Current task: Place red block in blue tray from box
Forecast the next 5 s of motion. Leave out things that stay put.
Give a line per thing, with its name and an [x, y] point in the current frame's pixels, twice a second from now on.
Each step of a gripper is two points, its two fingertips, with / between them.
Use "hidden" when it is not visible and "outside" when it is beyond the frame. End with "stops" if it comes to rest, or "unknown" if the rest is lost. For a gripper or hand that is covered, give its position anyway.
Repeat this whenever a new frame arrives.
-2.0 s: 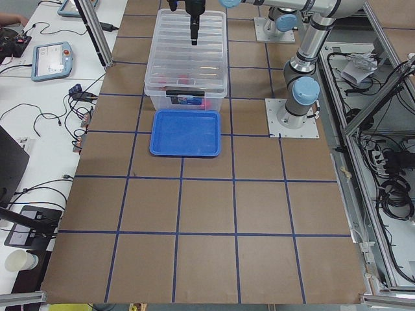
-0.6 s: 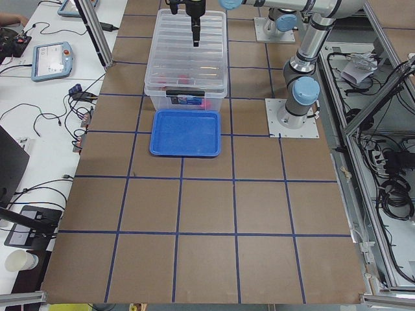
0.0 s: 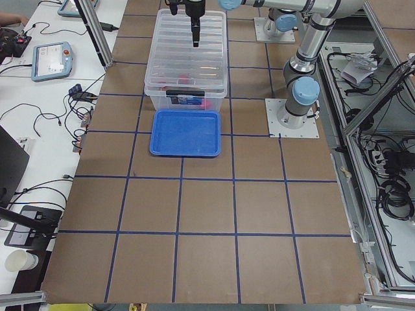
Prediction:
clear ribbed plastic lid: [189, 49] [189, 49] [189, 49] [189, 48] [189, 48] [189, 47] [189, 47] [189, 43] [189, 39] [189, 34] [190, 30]
robot's left gripper: [196, 48]/[195, 34] [196, 48]/[195, 34] [195, 48]/[195, 35] [195, 48]/[195, 35] [195, 48]/[194, 35] [195, 48]/[194, 35] [195, 48]/[195, 35] [195, 49]/[194, 36] [190, 53]/[189, 40] [192, 59]/[191, 46] [188, 69]/[189, 56]
robot's right gripper: outside outside outside [194, 10]/[194, 1] [193, 15]/[193, 6] [193, 14]/[193, 4] [194, 15]/[193, 5] [194, 15]/[194, 4] [193, 11]/[194, 0] [193, 8]/outside [193, 4]/outside

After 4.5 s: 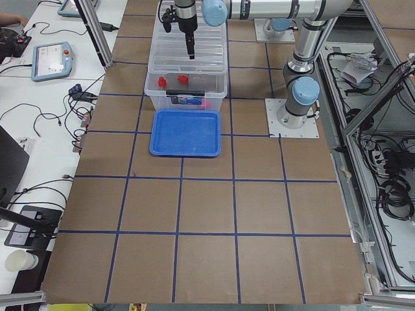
clear ribbed plastic lid: [189, 34] [190, 31] [190, 27] [190, 25] stops
robot's left gripper: [192, 58]/[191, 45] [189, 68]/[189, 55] [188, 73]/[191, 60] [188, 80]/[191, 67] [188, 86]/[190, 74] [184, 93]/[185, 80] [183, 97]/[185, 85] [183, 100]/[185, 88] [182, 102]/[184, 91] [182, 103]/[184, 94] [181, 99]/[182, 94]
robot's right gripper: [193, 8]/outside [193, 4]/outside [193, 0]/outside outside outside outside outside stops

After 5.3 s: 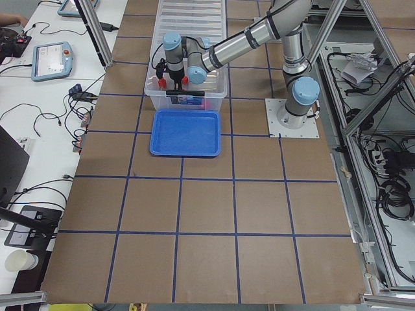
clear ribbed plastic lid: [191, 23] [191, 23] [191, 23] [191, 23] [191, 23] [190, 25] [190, 26] [190, 28] [190, 35] [189, 43] [189, 49]
red block: hidden [176, 85] [177, 93] [178, 108] [179, 123] [180, 129] [181, 132] [182, 135] stops
robot's left gripper: [180, 97]/[181, 92] [178, 87]/[178, 83] [176, 78]/[176, 73] [176, 105]/[176, 99] [177, 128]/[178, 123] [182, 135]/[182, 128] [175, 124]/[177, 109] [176, 77]/[177, 63] [191, 47]/[191, 35] [198, 45]/[198, 33] [198, 45]/[198, 32]
robot's right gripper: outside outside outside outside outside outside outside [197, 0]/outside [195, 8]/outside [193, 13]/[193, 5] outside

